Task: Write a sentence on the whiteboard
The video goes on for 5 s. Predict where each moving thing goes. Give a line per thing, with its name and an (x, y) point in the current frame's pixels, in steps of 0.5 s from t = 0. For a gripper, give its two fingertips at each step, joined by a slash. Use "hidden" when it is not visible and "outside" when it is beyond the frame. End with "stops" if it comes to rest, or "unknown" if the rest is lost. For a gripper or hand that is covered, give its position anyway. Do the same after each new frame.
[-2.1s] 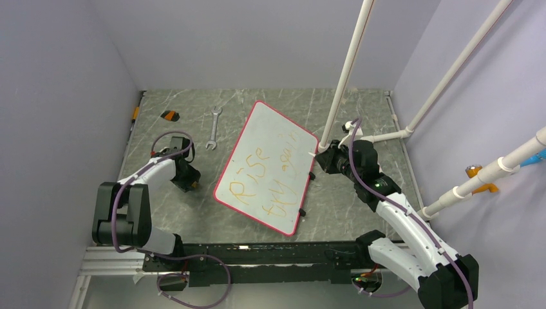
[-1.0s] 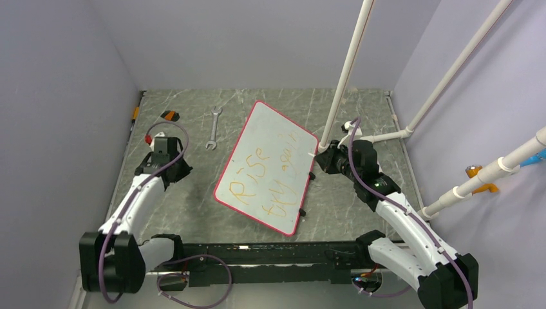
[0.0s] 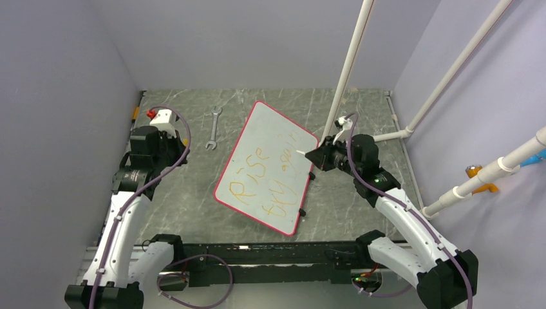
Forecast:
orange marker cap: (185, 142) (208, 143) (234, 137) (256, 150) (258, 168) (260, 174) (260, 175) (260, 176) (260, 179) (260, 182) (258, 187)
white marker pen: (314, 156) (304, 153) (296, 160) (294, 162) (292, 163) (286, 170) (283, 170) (283, 169) (281, 172) (279, 175) (275, 179)
robot's left gripper: (187, 150)/(188, 150) (210, 145)/(210, 145) (233, 143)/(233, 143) (253, 154)/(253, 154) (255, 171)/(255, 172) (257, 178)/(257, 179) (257, 179)/(257, 180) (257, 180)/(257, 180) (256, 180)/(256, 180) (257, 185)/(257, 185) (254, 190)/(254, 191)
robot's right gripper: (307, 154)/(309, 154) (297, 152)/(299, 151) (291, 159)/(292, 159) (290, 162)/(290, 161) (287, 163)/(288, 162) (281, 171)/(281, 170) (280, 171)/(280, 169) (281, 169)/(281, 168) (277, 172)/(278, 171) (273, 177)/(274, 175) (267, 183)/(267, 181)

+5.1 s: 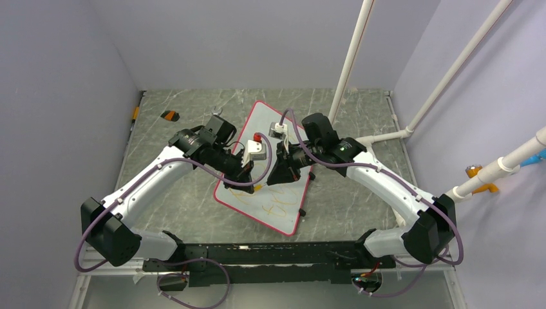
orange marker cap: (258, 188) (254, 194) (251, 198) (250, 195) (252, 191) (254, 186) (262, 176) (284, 169) (318, 166) hidden hidden
white marker pen: (275, 179) (270, 185) (266, 188) (265, 187) (268, 183) (271, 180) (278, 175) (283, 172) hidden hidden hidden
robot's left gripper: (254, 191)/(254, 191) (250, 200)/(250, 200) (247, 201)/(247, 201) (250, 192)/(250, 194) (258, 178)/(256, 186) (258, 165)/(253, 190) (241, 147)/(250, 171) (229, 137)/(245, 157) (222, 133)/(241, 152) (216, 131)/(237, 148) (209, 128)/(232, 144)
robot's right gripper: (267, 183)/(267, 181) (261, 192)/(261, 190) (257, 193)/(257, 191) (257, 188)/(257, 186) (259, 185)/(260, 183) (262, 183)/(262, 181) (265, 175)/(266, 173) (290, 163)/(292, 162) (321, 166)/(323, 166) (332, 175)/(334, 176) (329, 177)/(331, 177)

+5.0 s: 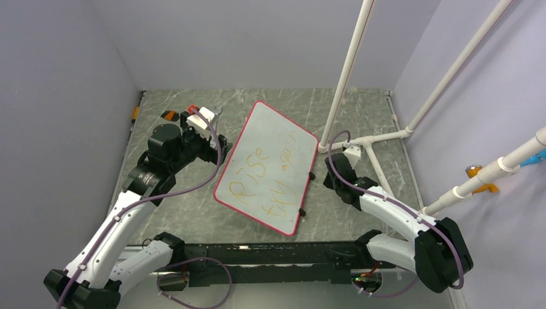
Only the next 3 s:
robot's left gripper: (208, 128)/(231, 144) (205, 127)/(229, 142) (201, 126)/(226, 140) (192, 124)/(218, 135) (178, 123)/(206, 130) (170, 123)/(199, 128) (164, 124)/(195, 127)
robot's right gripper: (329, 177)/(331, 177) (323, 177)/(340, 183) (320, 172)/(343, 179) (310, 160)/(333, 162) (308, 141)/(332, 141) (314, 146)/(337, 145) (325, 156)/(348, 157)

